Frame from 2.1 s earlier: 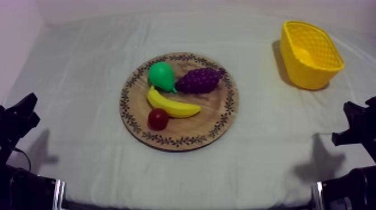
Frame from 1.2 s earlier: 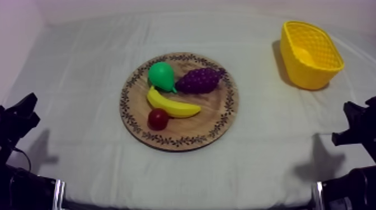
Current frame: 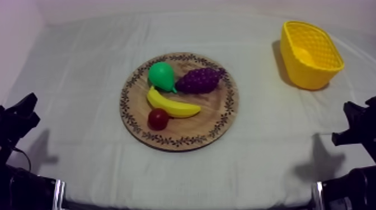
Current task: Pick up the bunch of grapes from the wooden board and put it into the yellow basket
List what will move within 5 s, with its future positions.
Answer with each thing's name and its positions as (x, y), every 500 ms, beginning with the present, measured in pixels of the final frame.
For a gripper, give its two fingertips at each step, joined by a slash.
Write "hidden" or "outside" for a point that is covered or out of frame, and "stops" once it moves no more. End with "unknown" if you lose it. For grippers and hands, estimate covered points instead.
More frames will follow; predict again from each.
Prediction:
robot's right gripper: (350, 110)/(351, 110) (350, 110)/(351, 110) (350, 110)/(351, 110) (350, 110)/(350, 110) (353, 98)/(353, 97) (354, 73)/(355, 72) (344, 48)/(344, 48) (320, 28)/(320, 27) (298, 14)/(298, 13) (282, 12)/(282, 12) (259, 7)/(259, 6)

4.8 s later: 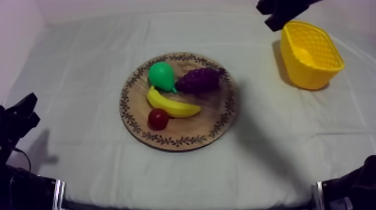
robot's right gripper: (268, 10)/(268, 10) (246, 7)/(246, 6) (228, 10)/(231, 4) (216, 29)/(224, 6) (207, 43)/(213, 16) (204, 48)/(210, 21) (201, 60)/(206, 32) (202, 70)/(208, 44) (203, 78)/(208, 53) (202, 87)/(207, 63) (202, 84)/(206, 66)

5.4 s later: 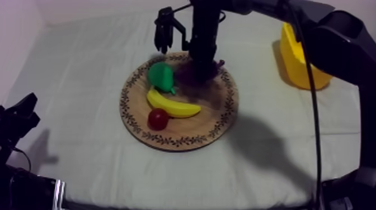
purple toy grape bunch: (198, 73) (208, 48) (227, 23) (259, 6) (299, 3) (319, 13) (320, 30) (318, 43) (312, 55) (308, 62) (308, 65)
robot's right gripper: (202, 77)/(206, 59) (211, 53)/(217, 35) (226, 31)/(236, 14) (256, 7)/outside outside (313, 10)/(332, 7) (314, 29)/(333, 27) (309, 44)/(328, 42) (307, 50)/(328, 48) (305, 49)/(330, 47) (317, 38)/(336, 36)

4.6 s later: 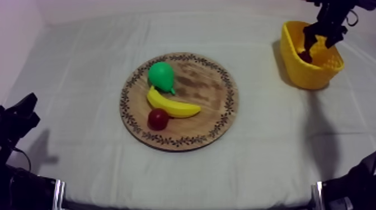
robot's right gripper: (307, 47)/(331, 45) (320, 36)/(338, 34) (330, 33)/(347, 32) (340, 37)/(354, 36) (348, 47)/(359, 45) (359, 66)/(366, 65) (366, 87)/(367, 87) (360, 101)/(361, 101) (352, 107)/(353, 107) (351, 108)/(351, 108) (348, 110)/(348, 110)

